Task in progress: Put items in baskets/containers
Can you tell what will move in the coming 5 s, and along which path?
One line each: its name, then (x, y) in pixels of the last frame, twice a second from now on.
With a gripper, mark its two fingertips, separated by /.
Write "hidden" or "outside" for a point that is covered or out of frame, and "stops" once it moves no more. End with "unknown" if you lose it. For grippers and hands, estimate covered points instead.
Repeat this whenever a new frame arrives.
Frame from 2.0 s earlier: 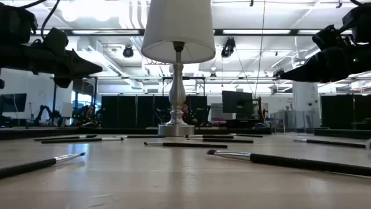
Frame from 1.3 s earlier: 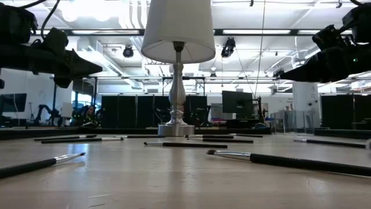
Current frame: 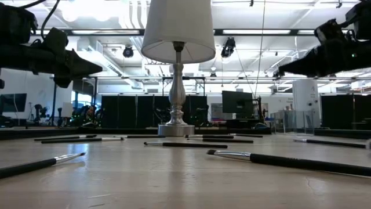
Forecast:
black makeup brush: (330, 143) (330, 143) (330, 143) (330, 143) (330, 143) (330, 143) (330, 143) (331, 143) (312, 121) (277, 92) (263, 77)
robot's right gripper: (279, 68)/(279, 68) (277, 50)/(277, 50) (265, 65)/(265, 65) (249, 71)/(249, 71) (266, 89)/(266, 89) (298, 126)/(304, 127) (300, 141)/(306, 141) (302, 143)/(303, 144) (285, 113)/(285, 113) (252, 69)/(252, 69) (262, 63)/(262, 63)

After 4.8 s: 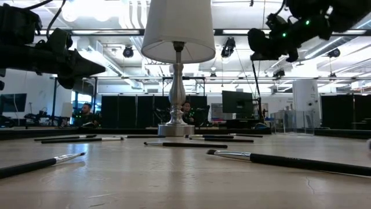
black makeup brush: (255, 75) (272, 83) (276, 102) (276, 111) (278, 114) (280, 117) stops
black makeup brush: (221, 140) (221, 140) (221, 140) (221, 140) (221, 140) (221, 140) (221, 140) (221, 140) (221, 140) (219, 138) (208, 126)
robot's right gripper: (252, 59)/(252, 59) (270, 74)/(271, 74) (275, 95)/(275, 95) (275, 106)/(275, 106) (274, 101)/(277, 101) (264, 89)/(265, 89) (241, 77)/(241, 77) (227, 88)/(227, 88) (206, 112)/(208, 113) (194, 131)/(198, 132) (197, 143)/(198, 143)

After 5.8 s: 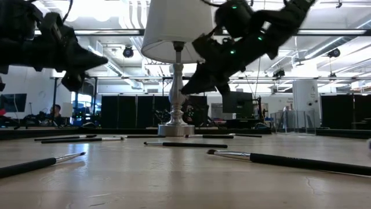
black makeup brush: (192, 107) (193, 88) (194, 68) (193, 50) (181, 38) (174, 31) (173, 35) (169, 52) (175, 60) (179, 59) (191, 60)
robot's left gripper: (106, 68)/(106, 68) (116, 54)/(116, 54) (123, 66)/(123, 66) (160, 55)/(160, 52) (163, 44)/(162, 36) (176, 41)/(175, 33) (179, 31)/(179, 30) (169, 59)/(169, 59) (181, 65)/(181, 64) (183, 59)/(183, 58) (184, 58)/(184, 58)
robot's right gripper: (182, 90)/(182, 90) (199, 52)/(199, 52) (223, 43)/(223, 43) (192, 26)/(192, 26) (185, 8)/(185, 8) (183, 4)/(183, 4) (182, 7)/(182, 7) (196, 38)/(197, 41) (186, 49)/(186, 51) (186, 35)/(186, 46) (178, 38)/(179, 40)

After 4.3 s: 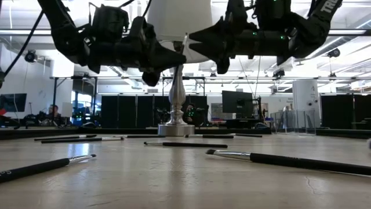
black makeup brush: (179, 59) (184, 59) (204, 61) (226, 64) (271, 86) (275, 102) (278, 103) (273, 106) (273, 109) (274, 111) (270, 110)
clear plastic organizer: (293, 122) (293, 122) (293, 122) (293, 122) (293, 122) (296, 122) (296, 122) (289, 122) stops
robot's left gripper: (183, 60)/(183, 59) (184, 58)/(184, 58) (183, 60)/(183, 55) (150, 54)/(149, 51) (139, 60)/(139, 60) (139, 65)/(139, 65) (139, 66)/(139, 66) (139, 67)/(139, 67) stops
robot's right gripper: (189, 38)/(189, 46) (179, 36)/(179, 44) (180, 41)/(180, 42) (227, 48)/(227, 49) (269, 77)/(269, 77) (272, 90)/(272, 90) (275, 87)/(275, 87) (267, 96)/(267, 96) (270, 100)/(271, 100) (272, 105)/(272, 105) (259, 97)/(259, 97)

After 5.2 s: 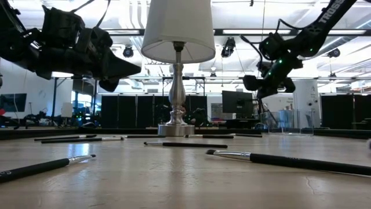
black makeup brush: (267, 109) (272, 110) (272, 114) (271, 119) stops
robot's left gripper: (139, 70)/(139, 70) (138, 72)/(138, 72) (138, 72)/(138, 72) (138, 72)/(138, 72) (138, 72)/(138, 72) (138, 72)/(138, 72) (138, 72)/(138, 72) (138, 72)/(138, 72) (134, 79)/(134, 79) (131, 85)/(131, 85) (108, 126)/(108, 126)
robot's right gripper: (258, 99)/(258, 99) (266, 101)/(267, 101) (264, 101)/(264, 101) (262, 105)/(264, 105) (267, 100)/(274, 100) (294, 103)/(295, 103) (294, 114)/(294, 114) (280, 109)/(280, 109) (265, 90)/(265, 90) (254, 81)/(254, 81) (254, 90)/(254, 90)

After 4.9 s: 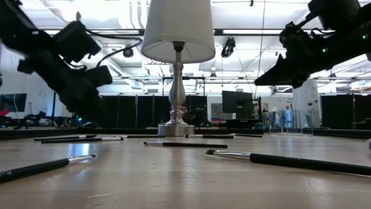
black makeup brush: (140, 136) (140, 136) (140, 136) (140, 136) (140, 136) (140, 136) (140, 136) (139, 136) (139, 137) (143, 137) (148, 138)
robot's left gripper: (109, 128)/(109, 128) (109, 122)/(110, 122) (115, 136)/(117, 137) (116, 137)/(116, 137) (126, 113)/(126, 113) (114, 121)/(114, 121) (115, 127)/(116, 128) (114, 136)/(114, 137) (110, 143)/(110, 143) (115, 139)/(115, 139) (119, 134)/(119, 134)
robot's right gripper: (254, 85)/(255, 85) (249, 99)/(249, 99) (248, 97)/(248, 97) (249, 93)/(249, 93) (249, 94)/(249, 94) (249, 94)/(249, 94) (249, 94)/(249, 94) (249, 94)/(249, 94) (249, 94)/(249, 94) (246, 89)/(246, 89) (212, 104)/(214, 105)

